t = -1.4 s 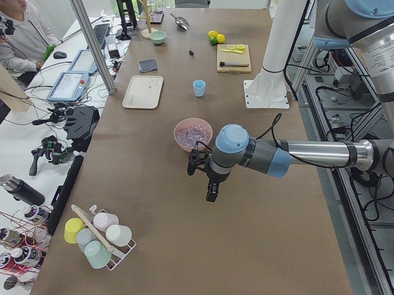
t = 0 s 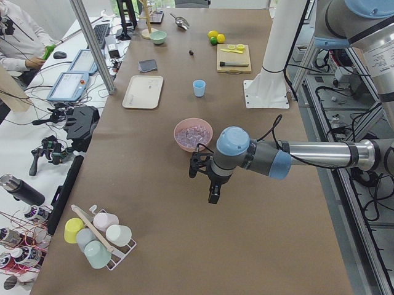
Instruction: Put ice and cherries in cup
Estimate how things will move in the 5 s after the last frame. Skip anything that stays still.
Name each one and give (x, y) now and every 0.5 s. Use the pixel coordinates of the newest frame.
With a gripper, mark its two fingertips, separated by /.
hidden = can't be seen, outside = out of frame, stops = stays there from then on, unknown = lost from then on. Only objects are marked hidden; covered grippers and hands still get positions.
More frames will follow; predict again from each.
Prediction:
robot's left gripper: (210, 199)/(213, 179) (209, 200)/(213, 179) (209, 200)/(213, 179) (209, 199)/(213, 178) (209, 193)/(213, 172) (202, 159)/(205, 140) (199, 136)/(200, 121) (195, 136)/(195, 124) (197, 137)/(196, 126) (199, 141)/(198, 132) (199, 140)/(198, 134)

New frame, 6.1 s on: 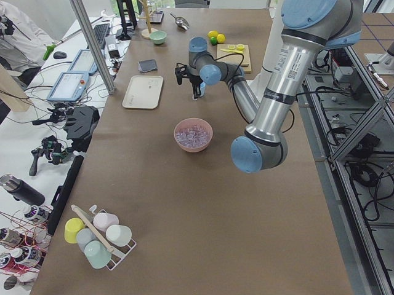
clear ice cube: (195, 98) (197, 90) (199, 82) hidden hidden hidden hidden hidden hidden hidden hidden
robot's left gripper: (196, 102)/(195, 99) (197, 80)/(196, 77) (198, 79)/(197, 76) (202, 83)/(200, 73) (200, 91)/(199, 80) (197, 113)/(198, 102) (200, 127)/(201, 116) (198, 132)/(197, 121) (186, 138)/(182, 126) (183, 136)/(174, 124) (188, 140)/(178, 130)

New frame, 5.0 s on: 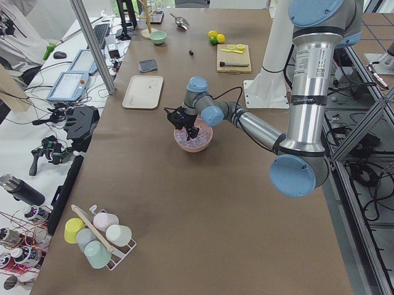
robot's left gripper: (188, 140)/(177, 129) (191, 146)/(180, 137) (193, 147)/(182, 138) (195, 147)/(185, 138) (194, 147)/(185, 140) (195, 151)/(186, 143) (192, 147)/(182, 140) (187, 147)/(177, 140) (187, 146)/(176, 140) (190, 147)/(179, 142) (191, 147)/(180, 143)

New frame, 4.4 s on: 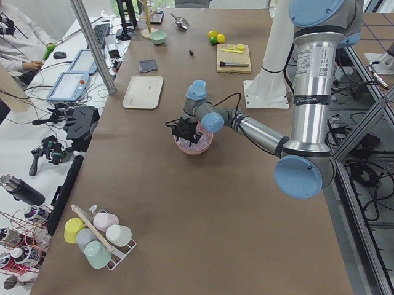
clear ice cube: (187, 145) (187, 145) (187, 145) (187, 145) (191, 126) (195, 104) (199, 83) hidden hidden hidden hidden
robot's left gripper: (190, 146)/(178, 142) (191, 147)/(180, 143) (192, 148)/(181, 144) (190, 147)/(185, 145) (191, 144)/(187, 142) (195, 118)/(191, 116) (203, 85)/(199, 83) (202, 76)/(199, 74) (201, 78)/(198, 76) (203, 78)/(195, 70) (199, 93)/(195, 82)

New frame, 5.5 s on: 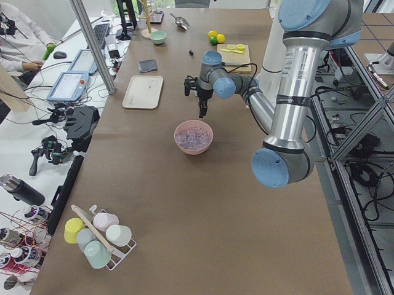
robot's left gripper: (201, 116)/(200, 105) (202, 132)/(204, 121) (202, 134)/(203, 123) (198, 135)/(199, 125) (184, 138)/(186, 127) (184, 141)/(185, 130) (185, 142)/(185, 131) (184, 145)/(183, 134) (181, 145)/(180, 134) stops

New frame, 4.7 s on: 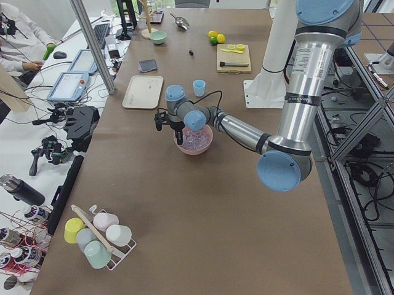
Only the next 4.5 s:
clear ice cube: (181, 140) (181, 140) (181, 140) (181, 140) (181, 140) (183, 137) (185, 133) (187, 126) (188, 115) (190, 103)
robot's left gripper: (180, 144)/(179, 136) (180, 143)/(180, 139) (180, 136)/(180, 136) (181, 139)/(181, 136) (183, 143)/(182, 133) (185, 145)/(184, 135) (188, 140)/(187, 134) (189, 131)/(188, 125) (188, 125)/(187, 119) (192, 107)/(191, 101)

